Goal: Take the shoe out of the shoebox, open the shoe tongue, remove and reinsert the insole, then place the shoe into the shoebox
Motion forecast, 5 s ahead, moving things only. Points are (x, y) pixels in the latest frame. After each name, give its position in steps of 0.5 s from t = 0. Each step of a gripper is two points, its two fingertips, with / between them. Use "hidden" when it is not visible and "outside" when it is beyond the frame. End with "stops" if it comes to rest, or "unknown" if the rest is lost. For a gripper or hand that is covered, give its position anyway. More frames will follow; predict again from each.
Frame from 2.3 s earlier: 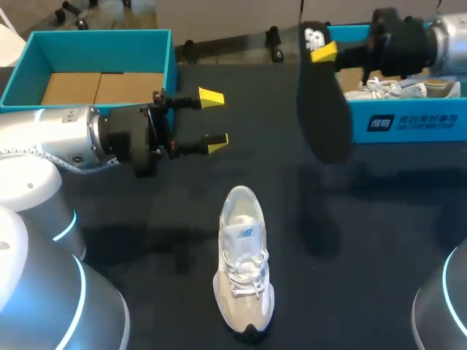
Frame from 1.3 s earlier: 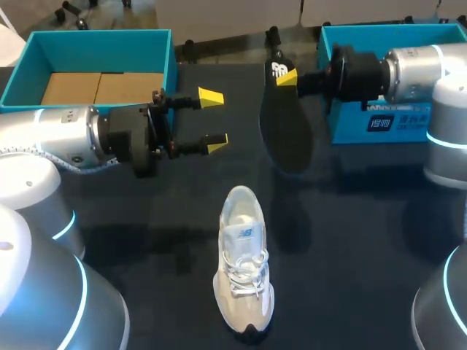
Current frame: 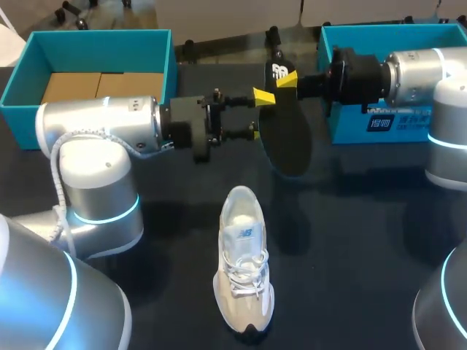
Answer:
black and blue insole: (285, 121) (285, 120) (286, 117) (287, 113) (289, 114) (264, 120) (233, 131) (216, 128) (213, 122) (214, 116) (217, 116)
robot's left gripper: (273, 100)/(271, 125) (283, 101)/(281, 117) (281, 100)/(281, 112) (285, 104)/(284, 109) (286, 107)/(286, 109) (264, 111)/(264, 113) (231, 125)/(231, 128) (211, 125)/(211, 129) (212, 113)/(212, 116) (210, 108)/(210, 110) (220, 109)/(220, 109)
robot's right gripper: (277, 86)/(277, 87) (276, 86)/(276, 87) (276, 85)/(276, 86) (276, 85)/(276, 86) (277, 84)/(277, 87) (281, 83)/(278, 113) (283, 92)/(280, 126) stops

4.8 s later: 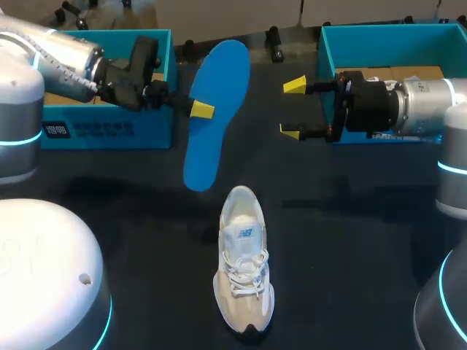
black and blue insole: (215, 112) (220, 122) (224, 132) (228, 139) stops
robot's left gripper: (213, 111)/(212, 112) (223, 108)/(223, 107) (223, 117)/(223, 115) (225, 125)/(225, 122) stops
robot's right gripper: (283, 91)/(280, 126) (283, 91)/(280, 126) (283, 91)/(280, 126) (283, 91)/(280, 126) (283, 91)/(280, 126) (280, 85)/(288, 123) (280, 60)/(303, 100) (256, 50)/(295, 79) (234, 53)/(281, 70) (212, 62)/(262, 71) (198, 56)/(249, 64)

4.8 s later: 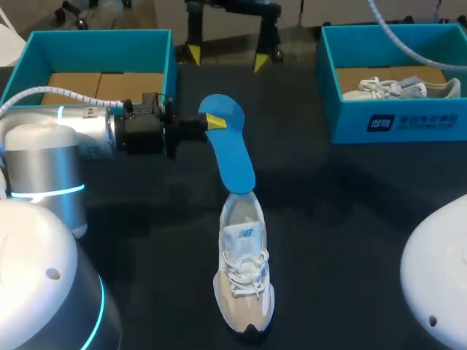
black and blue insole: (228, 142) (228, 142) (228, 142) (228, 142) (228, 143) (228, 141) (222, 131) (212, 113) (208, 105) (205, 97) (201, 101)
robot's left gripper: (225, 126)/(225, 124) (225, 126)/(225, 124) (225, 126)/(225, 124) (225, 126)/(225, 124) (225, 126)/(225, 124) (225, 126)/(225, 124) (219, 116)/(219, 114) (209, 106)/(209, 105) (206, 106)/(207, 107) (207, 106)/(207, 108) (204, 103)/(204, 106)
robot's right gripper: (201, 64)/(251, 70) (215, 54)/(264, 69) (242, 65)/(284, 88) (255, 74)/(283, 104) (260, 80)/(270, 114) (267, 93)/(266, 128) stops

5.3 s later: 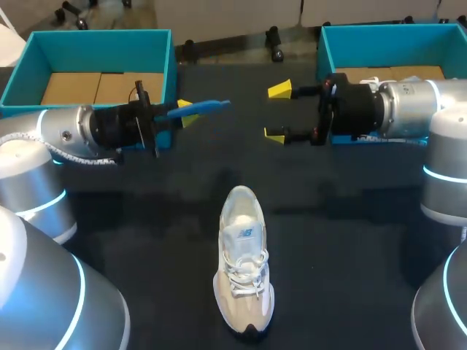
black and blue insole: (198, 109) (206, 106) (212, 108) (214, 109) (216, 110) (220, 109) (224, 108) (227, 107) (229, 107) (232, 106) (233, 106)
robot's left gripper: (200, 109)/(201, 112) (206, 102)/(207, 105) (212, 104)/(212, 105) (217, 105)/(217, 107) (216, 106)/(216, 107) (216, 107)/(216, 108) (223, 104)/(223, 106) (229, 101)/(229, 103) (230, 100)/(230, 102) (231, 100)/(231, 102) (229, 99)/(229, 107)
robot's right gripper: (268, 96)/(265, 131) (268, 96)/(265, 131) (268, 96)/(265, 131) (266, 98)/(265, 131) (254, 105)/(257, 132) (249, 108)/(254, 134) (231, 107)/(239, 128) (227, 115)/(231, 125) (228, 116)/(231, 125) (230, 117)/(233, 123) (231, 120)/(231, 121)

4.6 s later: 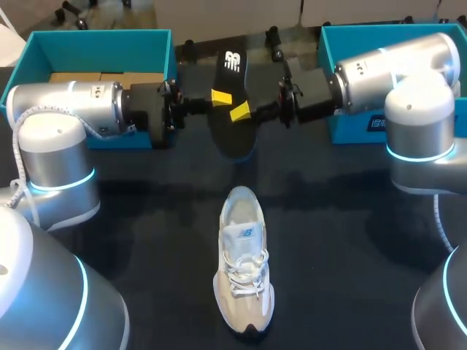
black and blue insole: (232, 106) (233, 106) (237, 109) (243, 112) (250, 119) (247, 126) (238, 144) (235, 150) (236, 153) (236, 156) (238, 157)
robot's left gripper: (231, 100)/(231, 102) (224, 99)/(224, 110) (199, 103)/(190, 132) (198, 116)/(183, 146) (187, 142)/(165, 176) (189, 154)/(166, 191) (187, 184)/(173, 218) (191, 189)/(179, 222) (198, 205)/(189, 238) stops
robot's right gripper: (231, 119)/(232, 121) (232, 121)/(232, 122) (240, 127)/(241, 128) (242, 130)/(243, 131) (252, 146)/(252, 147) (249, 147)/(249, 147) (237, 170)/(237, 169) (233, 175)/(234, 174) (236, 181)/(236, 181) stops

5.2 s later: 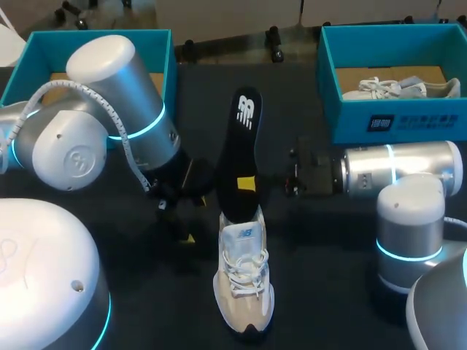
black and blue insole: (239, 157) (241, 158) (240, 167) (239, 175) (238, 184) (238, 193) (239, 200) (239, 199) (240, 195) (240, 195) (239, 204)
robot's right gripper: (238, 184)/(238, 184) (241, 184)/(241, 183) (241, 190)/(241, 190) (240, 197)/(240, 196) (237, 209)/(237, 209) (236, 219)/(236, 219) (237, 228)/(237, 227) (234, 227)/(235, 224) (231, 218)/(232, 214) (233, 208)/(234, 204) (233, 210)/(233, 210)

